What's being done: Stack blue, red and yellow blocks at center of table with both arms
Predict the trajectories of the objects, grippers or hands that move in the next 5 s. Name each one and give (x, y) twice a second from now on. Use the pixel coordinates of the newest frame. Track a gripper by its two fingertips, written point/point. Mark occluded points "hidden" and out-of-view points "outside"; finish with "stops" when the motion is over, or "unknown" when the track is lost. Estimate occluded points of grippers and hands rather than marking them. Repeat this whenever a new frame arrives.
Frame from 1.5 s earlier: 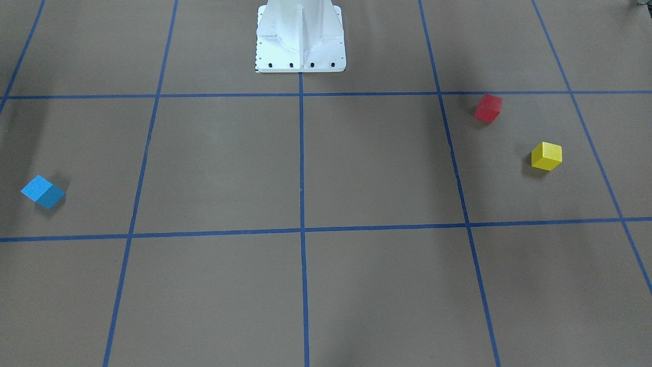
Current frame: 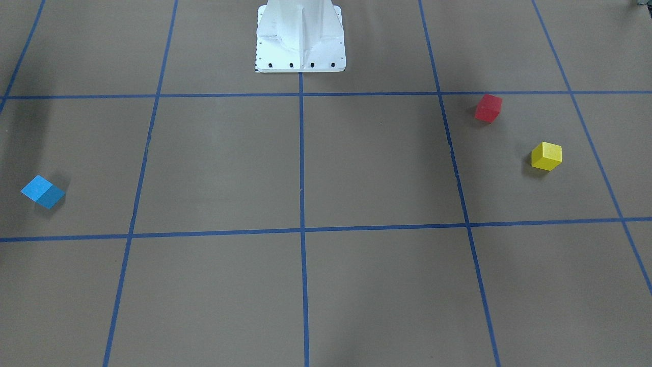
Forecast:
blue block: (43, 192) (43, 192) (43, 192) (43, 192) (49, 197) (56, 203) (63, 209) (140, 200) (225, 188) (283, 179) (301, 172)
robot's right gripper: outside outside (32, 161)/outside (45, 179)/(9, 206) (54, 180)/(21, 206) (56, 183)/(34, 201) (71, 199)/(52, 214) (138, 211)/(118, 224) (250, 191)/(228, 195) (300, 177)/(279, 177) (309, 170)/(289, 170)

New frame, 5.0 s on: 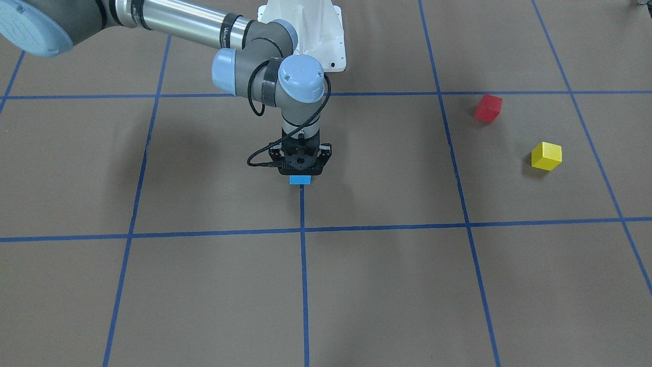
robot's left gripper: outside outside outside outside outside/(620, 149) (593, 154)/(558, 144) (550, 127)/(517, 118) (515, 115)/(483, 106) (502, 110)/(472, 102) (498, 111)/(471, 103) (492, 112)/(474, 106)
robot's right gripper: (309, 170)/(289, 170) (313, 171)/(290, 172) (327, 164)/(291, 167) (279, 187)/(236, 194) (137, 209)/(85, 223) outside outside outside outside stops

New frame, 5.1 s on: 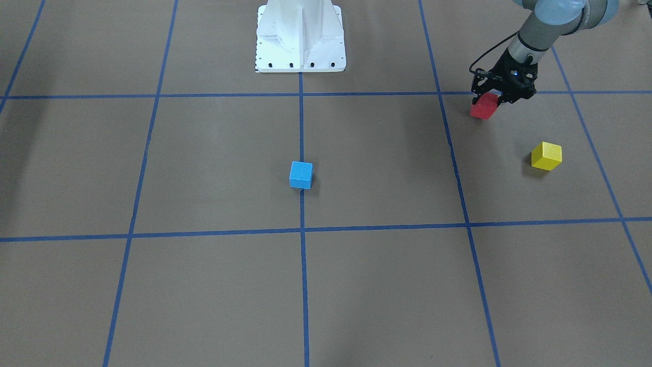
red block: (485, 105) (451, 124) (412, 140) (365, 149) (318, 158) (298, 164) stops
robot's left gripper: (491, 110)/(473, 105) (473, 124)/(455, 120) (408, 146)/(387, 143) (330, 165)/(307, 163) (306, 165)/(284, 162) (309, 167)/(289, 163) (310, 170)/(289, 167) (309, 174)/(289, 170) (311, 174)/(290, 170) (313, 173)/(292, 169) (313, 171)/(286, 166)

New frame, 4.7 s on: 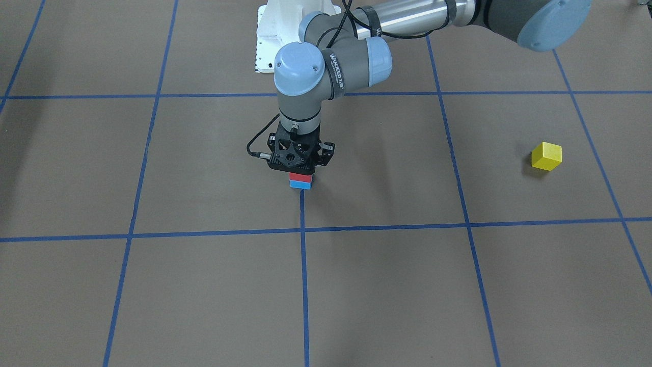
yellow block: (546, 156) (546, 156) (546, 156) (546, 156) (546, 156) (546, 156) (546, 156) (546, 156) (544, 156) (535, 156) (496, 154)
robot's left gripper: (311, 172)/(290, 168) (317, 170)/(281, 163) (327, 164)/(289, 156) (424, 163)/(383, 150) (571, 169)/(527, 154) (604, 166)/(565, 152) (594, 161)/(558, 152) (567, 157)/(533, 150) (562, 156)/(528, 150) (547, 159)/(526, 154) (526, 156)/(505, 151)

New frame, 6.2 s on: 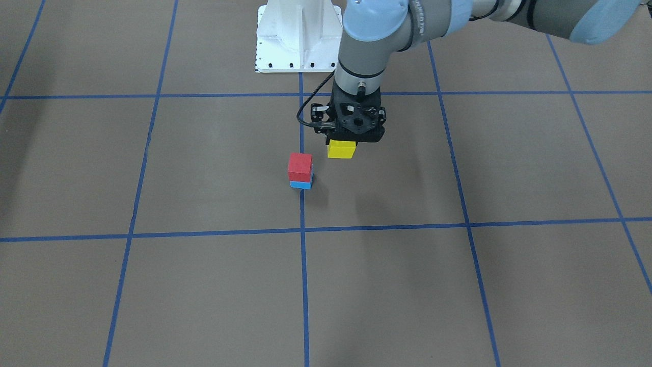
yellow block: (342, 144) (318, 149) (302, 153) stops
robot's left gripper: (354, 145)/(330, 144) (321, 151)/(297, 150) (312, 156)/(288, 155) (311, 156)/(287, 155) (309, 153)/(285, 152) (310, 155)/(284, 153) (315, 153)/(278, 150) (350, 153)/(305, 148) (482, 150)/(436, 139) (637, 137)/(588, 127) outside/(649, 110)

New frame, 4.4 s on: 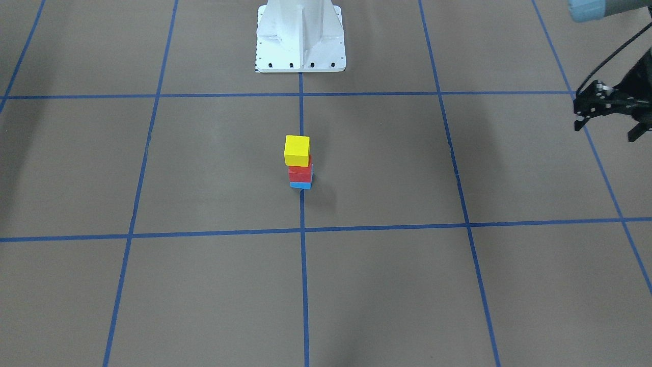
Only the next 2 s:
robot's left gripper: (623, 140)/(574, 129) outside/(645, 112) outside outside outside

